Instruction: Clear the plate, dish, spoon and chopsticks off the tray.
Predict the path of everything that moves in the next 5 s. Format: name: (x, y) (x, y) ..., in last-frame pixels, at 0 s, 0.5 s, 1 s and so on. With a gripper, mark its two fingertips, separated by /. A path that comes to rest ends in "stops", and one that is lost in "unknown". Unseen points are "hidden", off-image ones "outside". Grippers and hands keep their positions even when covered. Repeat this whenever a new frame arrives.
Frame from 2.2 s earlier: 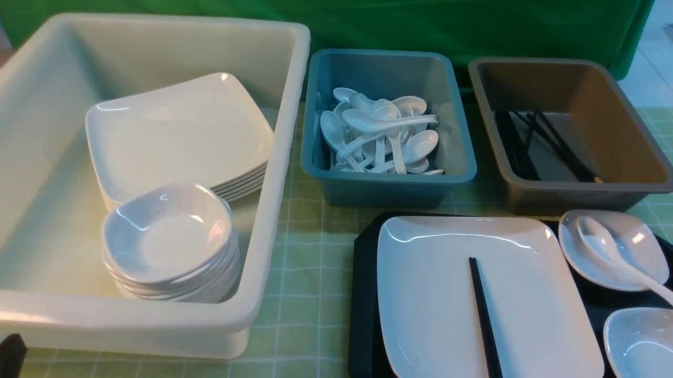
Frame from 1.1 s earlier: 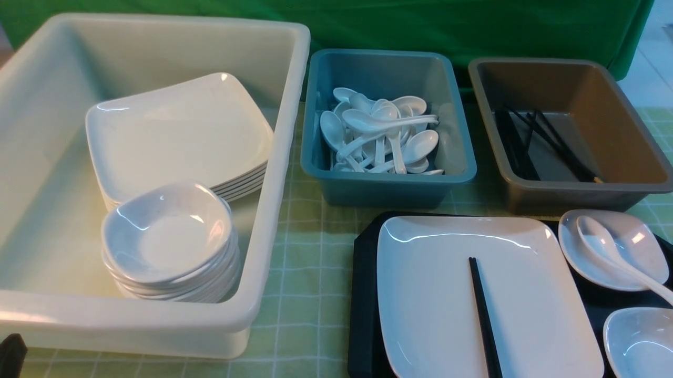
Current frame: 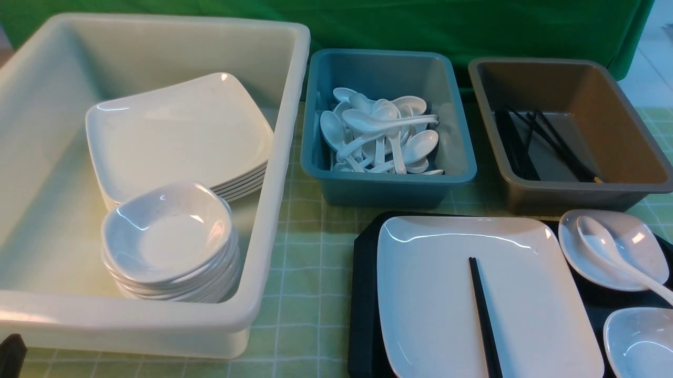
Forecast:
white soup spoon: (620, 257) (620, 257) (620, 257) (620, 257) (622, 259) (578, 216) (523, 162) (461, 121) (395, 135) (397, 141) (397, 141)
robot's right gripper: outside outside outside (631, 250)/(657, 244) (621, 277)/(645, 266) (621, 280)/(634, 273) (608, 248)/(623, 245) (433, 120)/(446, 115) (386, 120)/(414, 110) (468, 35)/(470, 34) (524, 304)/(547, 300)

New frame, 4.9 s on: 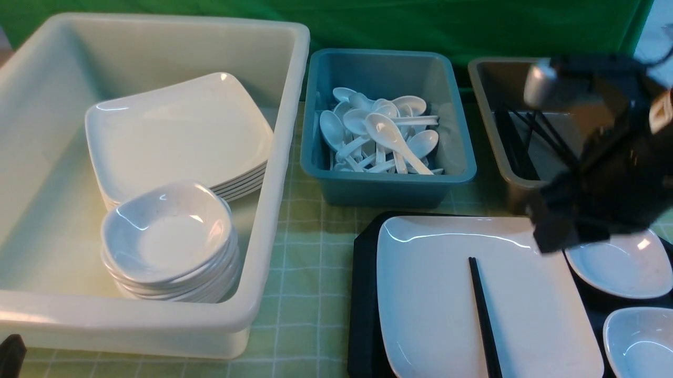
black chopsticks: (486, 323) (486, 323) (486, 323) (480, 323) (466, 322) (547, 262) (550, 218) (553, 173) (555, 146) stops
robot's right gripper: (539, 237)/(552, 235) outside outside outside/(491, 377) outside (557, 312)/(570, 307) (640, 84)/(653, 83) (569, 120)/(580, 120) (624, 102)/(640, 100) outside outside

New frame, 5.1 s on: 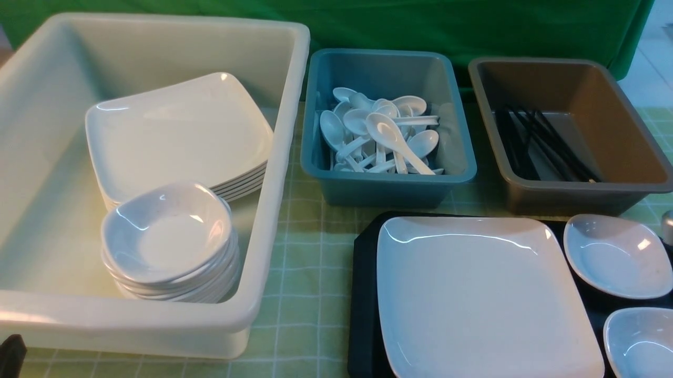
small white dish: (618, 256) (618, 256) (620, 259) (620, 260) (613, 257) (620, 258) (636, 239) (482, 81) (145, 155) (144, 207) (161, 223)
robot's right gripper: outside outside (661, 280)/outside (652, 281)/(671, 289) (648, 278)/(661, 283) outside outside (556, 69)/(558, 69) (220, 140)/(223, 140) (200, 193)/(203, 193) (195, 208)/(221, 206)

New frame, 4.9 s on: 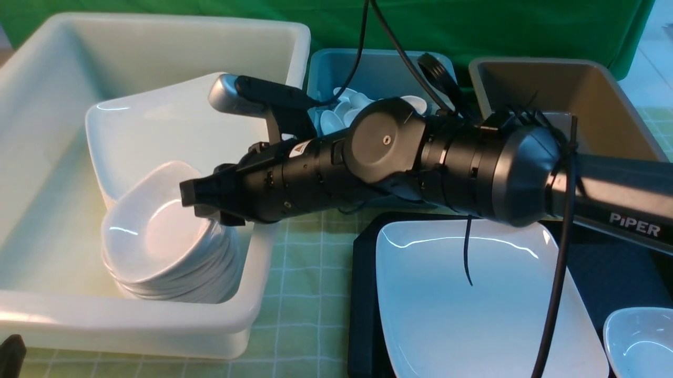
small white dish: (652, 352) (652, 352) (652, 352) (652, 352) (652, 352) (651, 352) (651, 353) (651, 352) (659, 335) (613, 247) (481, 120)
robot's right gripper: (199, 208)/(213, 208) (225, 169)/(247, 160) (623, 171)/(624, 171) outside outside outside outside outside outside outside (538, 90)/(541, 89)

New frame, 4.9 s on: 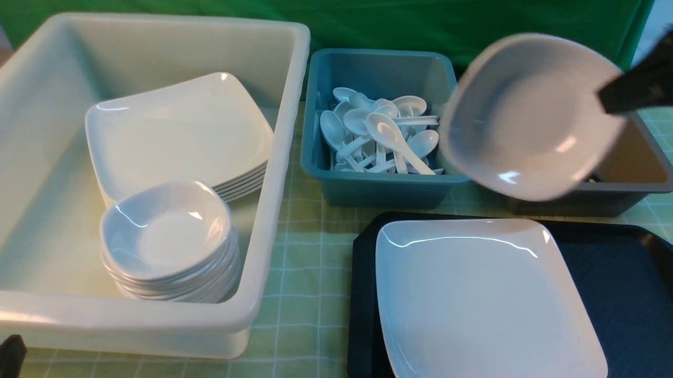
small white dish: (533, 117) (145, 142) (176, 217) (170, 221) (164, 225) stops
robot's left gripper: outside/(15, 343) outside/(15, 343) outside/(15, 343) outside/(15, 343) outside/(15, 343) outside/(15, 343) outside/(15, 343) outside/(15, 343) outside/(15, 322) outside outside
robot's right gripper: (596, 100)/(598, 99) (217, 145)/(221, 145) (197, 186)/(212, 189) (197, 229)/(221, 231) (190, 196)/(217, 193) (329, 85)/(333, 83) (627, 110)/(629, 109) outside outside outside outside

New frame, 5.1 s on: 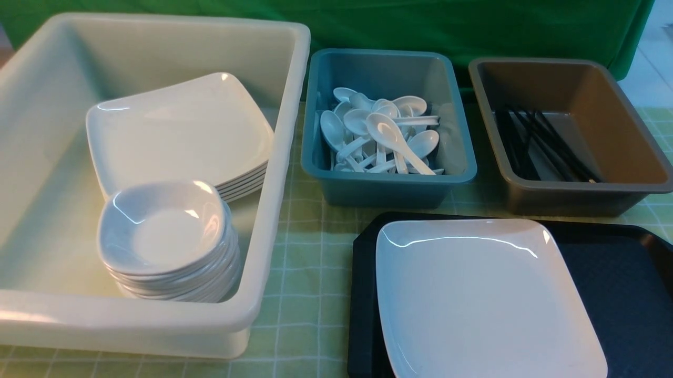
white square plate: (485, 308) (485, 308) (485, 308) (485, 308) (499, 304) (516, 300) (547, 312) (489, 210) (368, 91) (145, 44) (164, 97)
robot's left gripper: outside (266, 263)/(267, 263) outside outside/(425, 377) outside/(428, 376) (416, 338)/(442, 335) (445, 333)/(450, 332) (468, 264)/(471, 264) (219, 59)/(221, 58) (43, 58)/(45, 56) (84, 126)/(85, 124)

